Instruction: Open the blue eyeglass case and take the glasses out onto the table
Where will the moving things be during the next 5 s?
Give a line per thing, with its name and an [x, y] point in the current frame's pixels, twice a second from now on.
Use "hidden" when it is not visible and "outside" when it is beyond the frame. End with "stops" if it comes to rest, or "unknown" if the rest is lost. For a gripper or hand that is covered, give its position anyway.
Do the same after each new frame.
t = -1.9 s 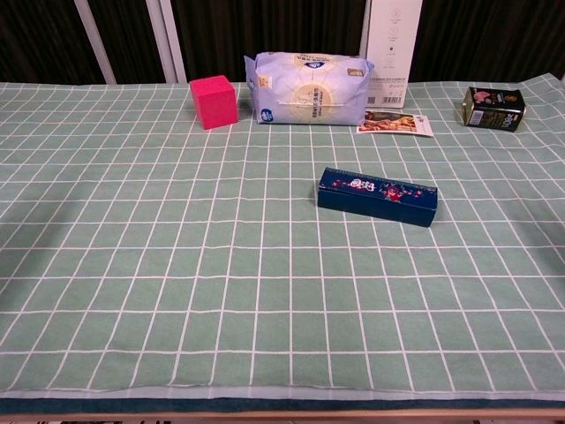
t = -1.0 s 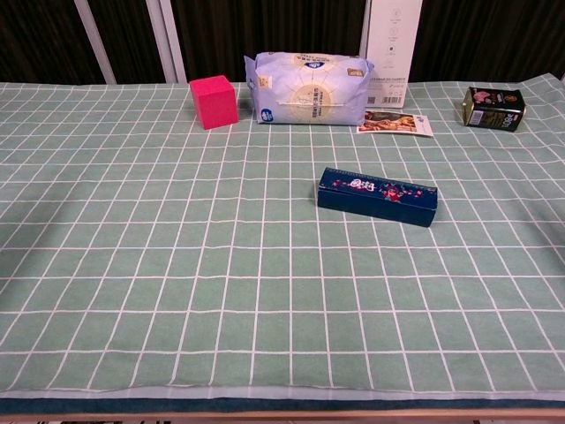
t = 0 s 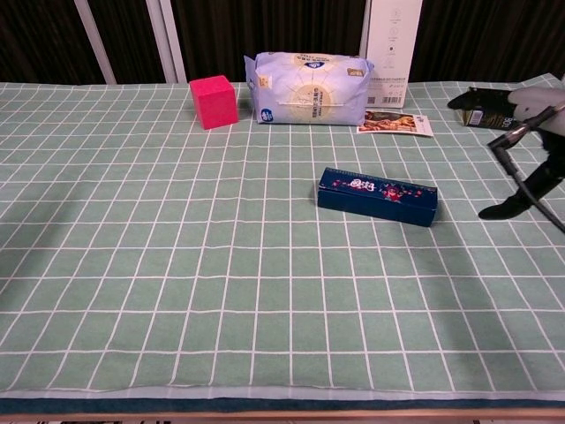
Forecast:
blue eyeglass case: [377, 197] [377, 197] [377, 197] [377, 197] [377, 197] [377, 197] [377, 197] [379, 197] [380, 196] [380, 186] [380, 186]
robot's right hand: [474, 149] [364, 164] [339, 162] [329, 161] [330, 163] [337, 165] [337, 166] [337, 166] [342, 160] [369, 135] [340, 150]

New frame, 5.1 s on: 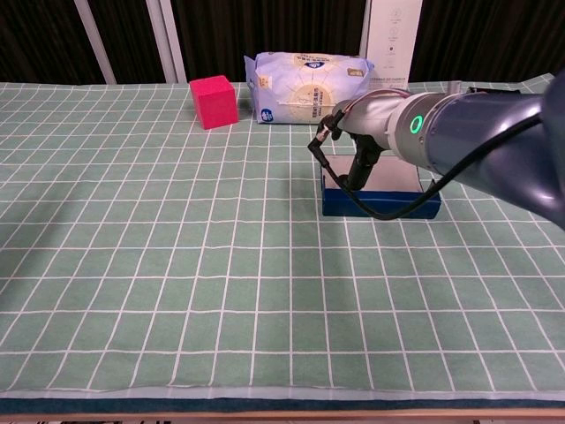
blue eyeglass case: [380, 186] [379, 188] [374, 192] [350, 221] [402, 238] [441, 233] stops
wire-frame glasses: hidden hidden hidden [372, 216] [411, 219] [431, 211] stops
robot's right hand: [344, 164] [376, 194] [374, 225] [417, 250] [493, 239] [523, 223] [498, 205] [487, 178] [467, 180] [455, 182] [455, 184]

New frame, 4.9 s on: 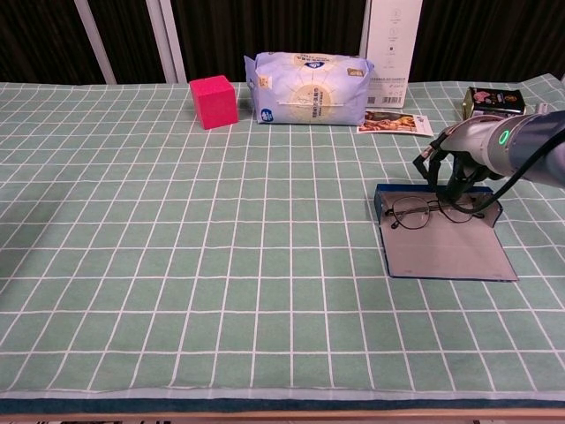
blue eyeglass case: [444, 232] [444, 232] [444, 233] [442, 235] [428, 221] [409, 206] [400, 196] [399, 192] [398, 191] [395, 185] [383, 171]
wire-frame glasses: [433, 211] [433, 211] [433, 212] [433, 214] [420, 199] [403, 182] [395, 175] [396, 182] [413, 234] [418, 246] [418, 246]
robot's right hand: [455, 183] [454, 182] [453, 185] [452, 186] [443, 171] [421, 154] [413, 147] [413, 143] [410, 143] [407, 141] [394, 136]

